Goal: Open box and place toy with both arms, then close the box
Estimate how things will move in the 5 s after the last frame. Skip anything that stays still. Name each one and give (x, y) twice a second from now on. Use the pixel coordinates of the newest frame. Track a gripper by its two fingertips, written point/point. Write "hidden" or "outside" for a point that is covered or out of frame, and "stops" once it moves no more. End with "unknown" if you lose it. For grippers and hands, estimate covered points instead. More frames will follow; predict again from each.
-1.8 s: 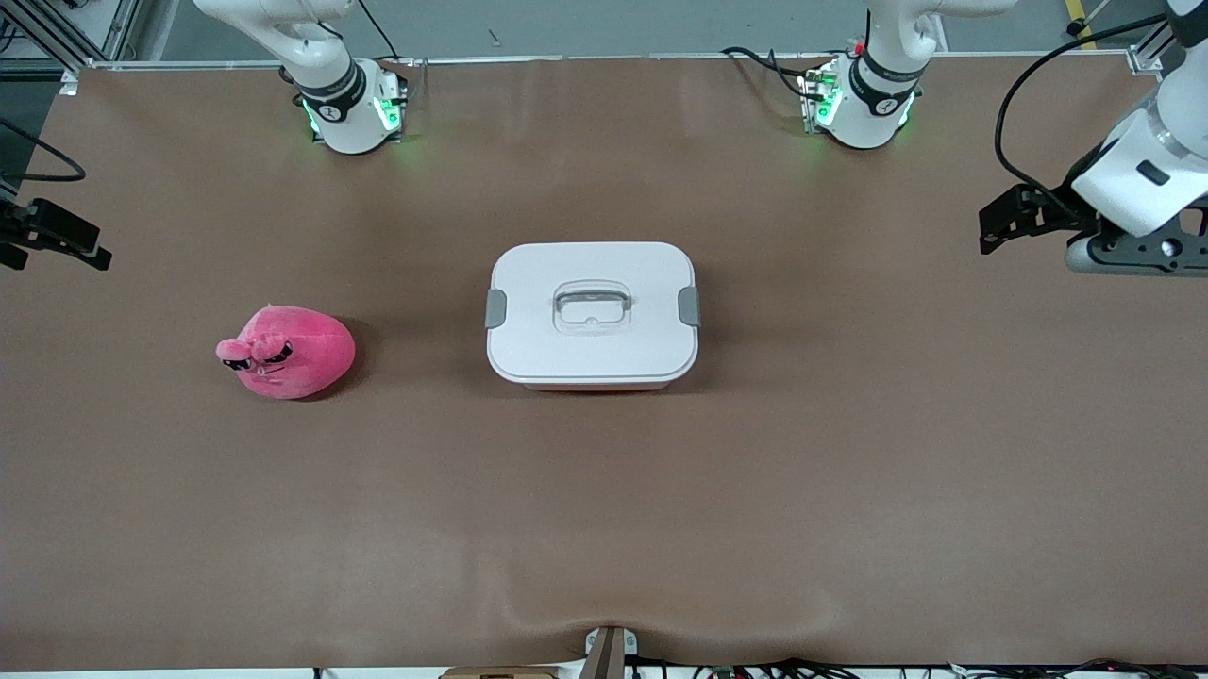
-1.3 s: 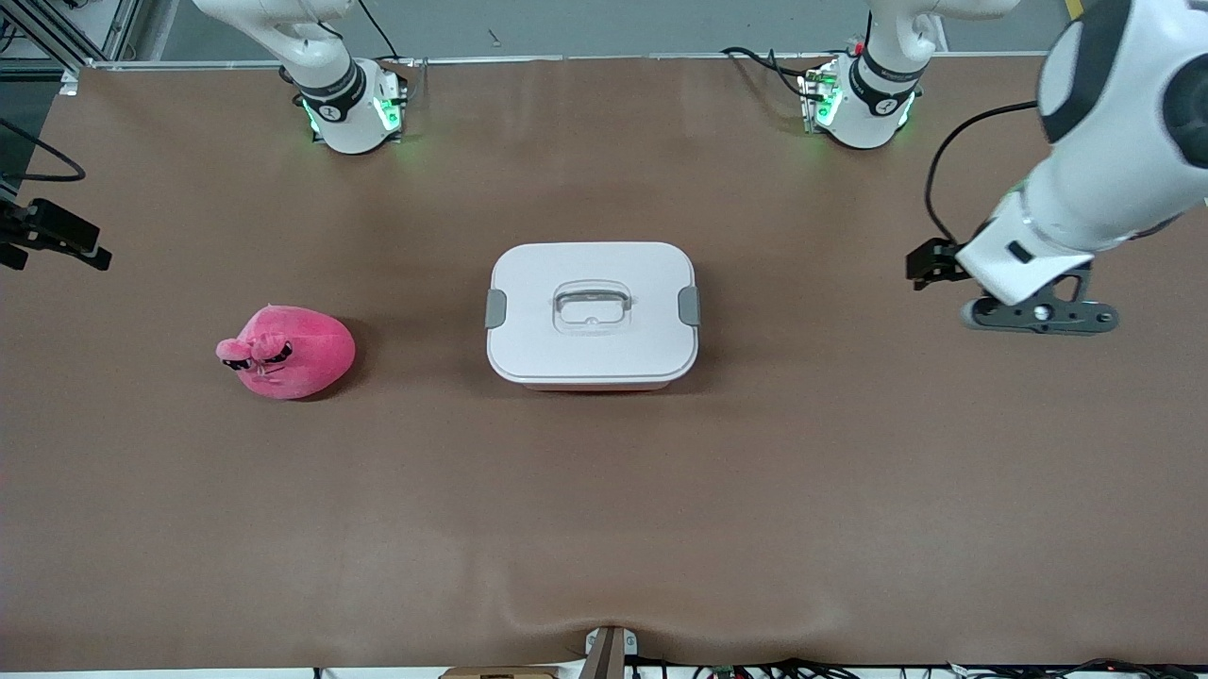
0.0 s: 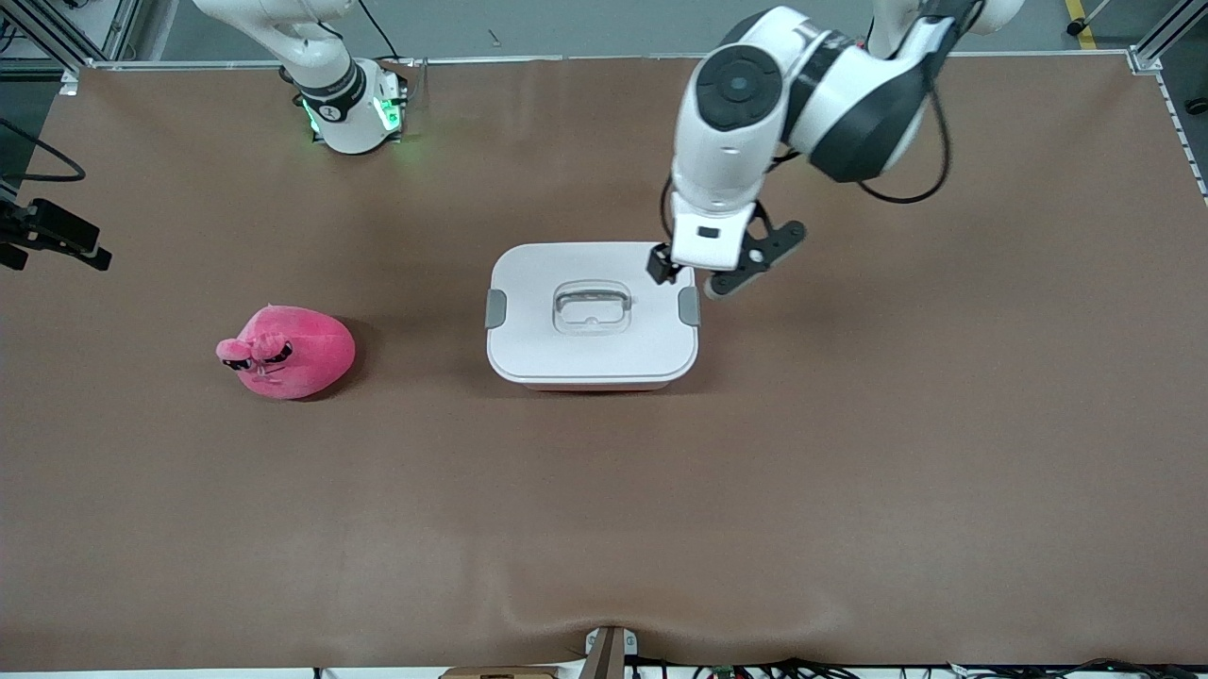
white box lid with grey handle: (593, 311) (593, 311) (593, 311) (593, 311) (593, 311) (593, 311) (593, 312) (593, 313) (592, 313) (596, 309) (637, 314)
robot's left gripper: (668, 278)/(719, 242) (607, 282)/(642, 239) (590, 293)/(610, 245) (584, 304)/(590, 259) (587, 310)/(587, 275) (586, 315)/(586, 281) (587, 310)/(586, 291) (587, 304)/(587, 300) (587, 304)/(587, 301) (589, 296)/(589, 293) (615, 296)/(615, 292)
robot's right gripper: (26, 262)/(105, 263) (27, 263)/(106, 263) (28, 263)/(106, 263) (30, 265)/(109, 262) (31, 265)/(110, 262) (33, 265)/(112, 262) (33, 266)/(112, 263) (33, 267)/(112, 263) (38, 268)/(116, 265) (96, 307)/(167, 303) (174, 335)/(236, 329)

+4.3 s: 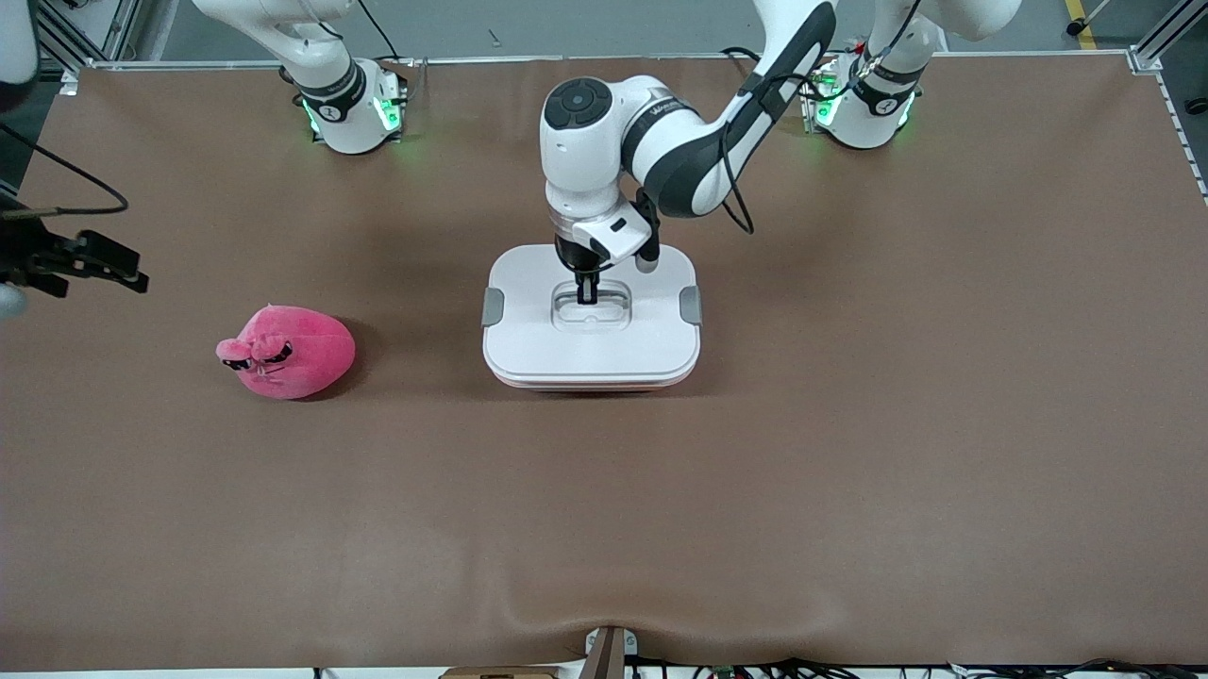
white box lid with grey handle: (591, 313) (604, 304) (684, 329) (767, 353) (864, 371) (906, 381) (916, 389) stops
pink plush toy: (291, 353) (291, 353) (291, 353) (291, 353) (292, 352) (290, 341) (377, 341) (442, 320) (500, 313) (537, 310) (544, 313)
robot's left gripper: (587, 301)/(587, 298) (598, 291)/(598, 288) (660, 310)/(661, 306) (764, 346)/(765, 342) (859, 367)/(860, 363) (904, 380)/(906, 376) (914, 387)/(916, 383) stops
robot's right gripper: (69, 291)/(143, 286) (133, 326)/(200, 321) (216, 344)/(263, 338) (242, 347)/(273, 343) (255, 349)/(256, 349) (243, 327)/(244, 326) (330, 302)/(331, 301) (438, 262)/(439, 261) (501, 260)/(502, 259) (517, 264)/(517, 263) (515, 269)/(515, 266)

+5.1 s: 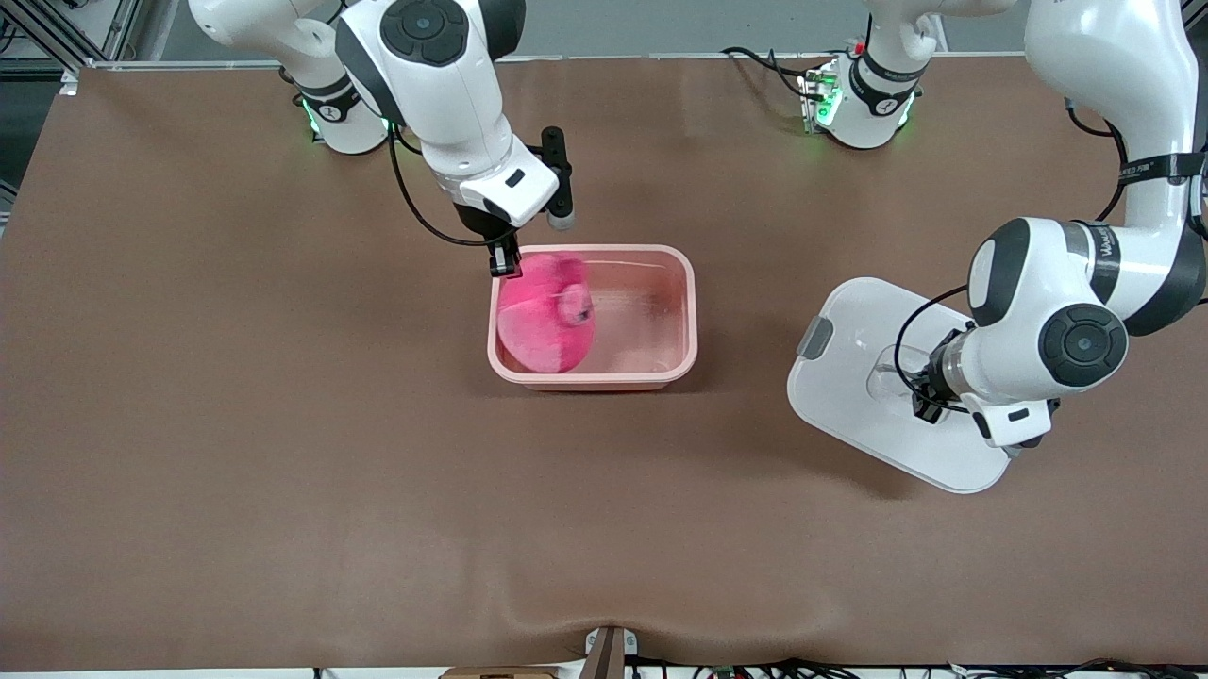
white box lid with grey handle: (917, 385) (888, 377) (858, 369) (792, 341) (694, 306) (636, 294) (605, 302) (593, 308) stops
pink plush toy: (546, 313) (576, 316) (606, 319) (617, 321) (617, 321) hidden hidden hidden hidden hidden hidden
robot's left gripper: (917, 385)/(918, 381) (915, 384)/(917, 380) (869, 375)/(871, 371) (794, 335)/(795, 331) (697, 301)/(698, 297) (632, 283)/(632, 279) (596, 287)/(596, 283) (588, 296)/(588, 293) stops
robot's right gripper: (515, 274)/(514, 261) (488, 302)/(485, 247) (338, 337)/(357, 274) (222, 350)/(260, 288) (106, 333)/(174, 289) (61, 300)/(139, 286) (45, 275)/(120, 276) (21, 252)/(95, 255) (16, 263)/(90, 266) (22, 265)/(96, 267) (26, 266)/(100, 267)

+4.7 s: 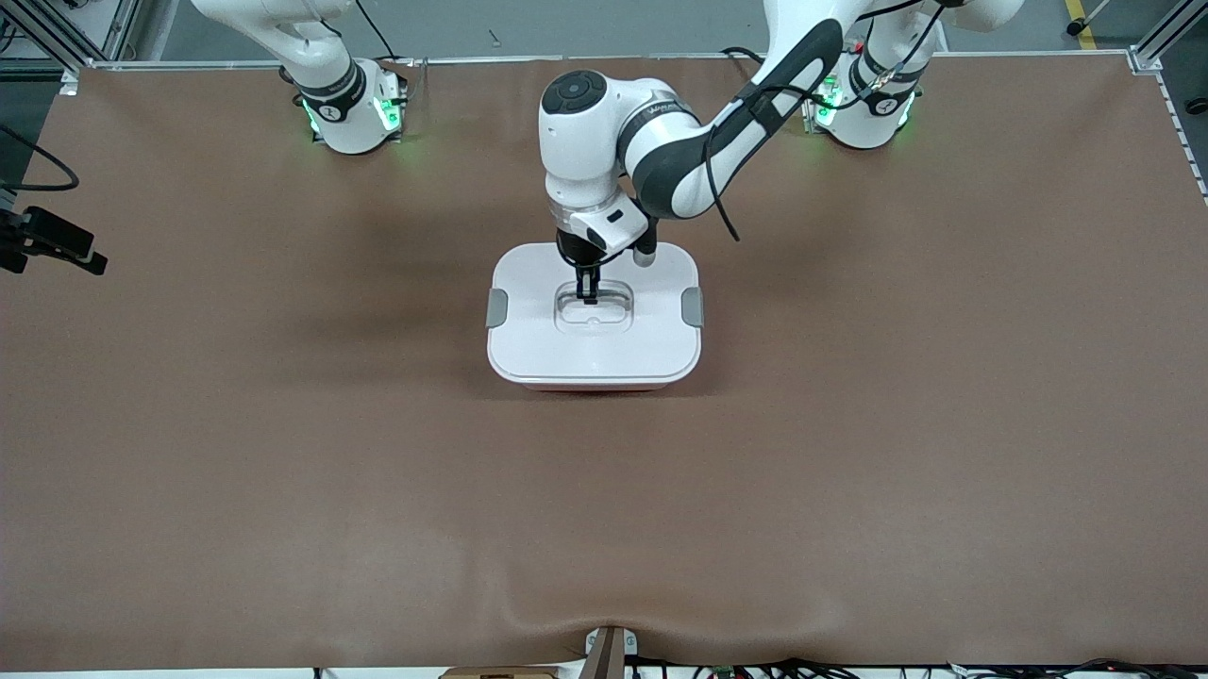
robot's left gripper: (589, 301)/(589, 298) (589, 301)/(589, 298) (586, 300)/(587, 296) (589, 302)/(589, 298) (609, 302)/(612, 267) (684, 321)/(695, 264) (824, 381)/(848, 322) (910, 387)/(963, 345) (933, 341)/(1006, 319) (979, 286)/(1066, 277) (1009, 248)/(1102, 249)
robot's right gripper: (26, 266)/(100, 267) (28, 266)/(103, 267) (29, 266)/(104, 267) (31, 265)/(106, 266) (36, 262)/(110, 262) (49, 267)/(124, 266) (25, 263)/(105, 263) (21, 255)/(99, 259) (25, 253)/(102, 258) stops

